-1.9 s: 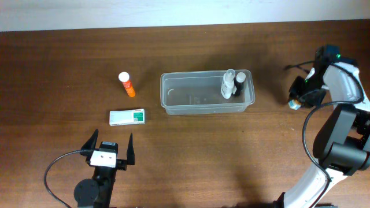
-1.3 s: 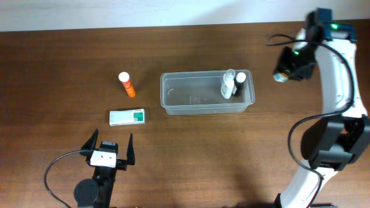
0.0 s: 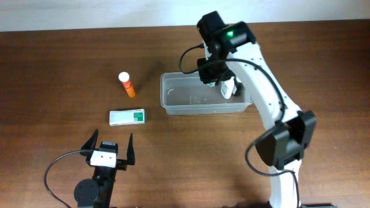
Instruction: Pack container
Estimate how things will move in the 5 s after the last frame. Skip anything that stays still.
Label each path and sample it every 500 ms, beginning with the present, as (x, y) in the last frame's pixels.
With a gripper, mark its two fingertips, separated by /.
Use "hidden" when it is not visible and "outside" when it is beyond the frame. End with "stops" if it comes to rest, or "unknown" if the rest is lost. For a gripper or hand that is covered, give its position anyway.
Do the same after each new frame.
small jar with blue label and gold lid: (212, 81) (209, 85) (208, 87) (210, 89) (212, 93) (212, 98) stops
robot's right gripper: (206, 80)/(215, 79) (202, 84)/(211, 83) (202, 87)/(211, 86) (205, 88)/(214, 87) (207, 90)/(215, 88) (206, 89)/(216, 88) (201, 91)/(212, 89) (194, 74)/(209, 73) (231, 34)/(266, 34) (304, 46)/(339, 58) (309, 72)/(339, 87)

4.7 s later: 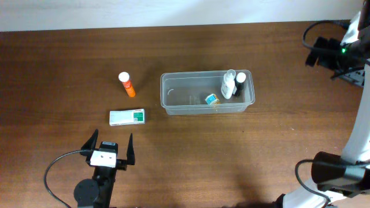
robot's left gripper: (99, 130)/(131, 135) (99, 130)/(131, 135) (99, 130)/(131, 135) (99, 130)/(131, 135) (103, 130)/(134, 136) (122, 128)/(151, 144) (125, 125)/(152, 143) (130, 119)/(155, 139) (117, 107)/(145, 117) (98, 117)/(129, 115) (93, 125)/(124, 118)
robot's right gripper: (307, 60)/(340, 74) (306, 77)/(336, 91) stops

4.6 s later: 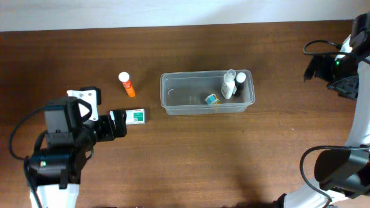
robot's left gripper: (94, 118)/(125, 114) (94, 125)/(124, 119) (96, 130)/(126, 122) (95, 131)/(125, 123) (93, 130)/(123, 123) (92, 131)/(122, 123) (93, 132)/(123, 124) (93, 132)/(123, 124) (97, 127)/(124, 119) (79, 131)/(105, 118) (81, 133)/(105, 116)

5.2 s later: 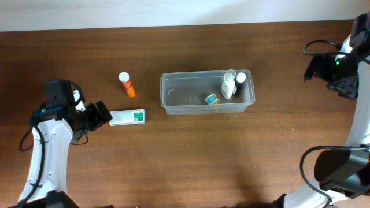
white and green medicine box: (127, 117) (127, 117) (127, 117) (127, 117) (127, 117) (126, 118) (124, 121) (123, 125) (123, 127) (124, 128) (131, 120)
robot's left gripper: (85, 131)/(109, 115) (97, 129)/(118, 112) (102, 149)/(113, 121) (122, 139)/(130, 113) (127, 135)/(130, 110) (126, 133)/(128, 109) (126, 139)/(129, 116) (125, 143)/(128, 119) (127, 138)/(128, 125) (128, 136)/(129, 126) (125, 129)/(129, 118)

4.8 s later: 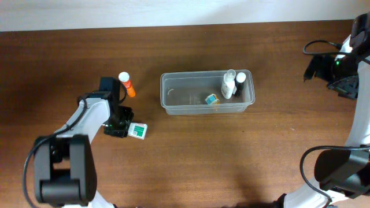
white and green medicine box: (125, 128) (140, 109) (183, 75) (188, 71) (188, 89) (188, 98) stops
robot's left gripper: (127, 135)/(130, 125) (133, 116)/(137, 106) (178, 77)/(183, 68) (192, 75)/(197, 65) (192, 81)/(198, 71) (176, 65)/(185, 51) (113, 74)/(131, 57) (114, 76)/(133, 63) (116, 84)/(134, 72) (119, 85)/(132, 77) (122, 86)/(129, 82)

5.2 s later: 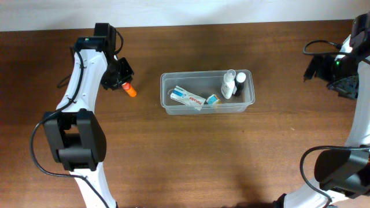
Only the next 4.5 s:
orange tube with white cap: (127, 86) (133, 66) (171, 61) (209, 79) (218, 86) (220, 90) (223, 93) (222, 95) (223, 99) (225, 101)
robot's left gripper: (123, 85)/(129, 82) (123, 61)/(130, 57) (171, 60)/(179, 58) (210, 77)/(217, 76) (218, 85)/(225, 85) (218, 87)/(226, 87) (222, 92)/(230, 93) (220, 93)/(230, 94) (219, 94)/(232, 95) (222, 88)/(239, 89)

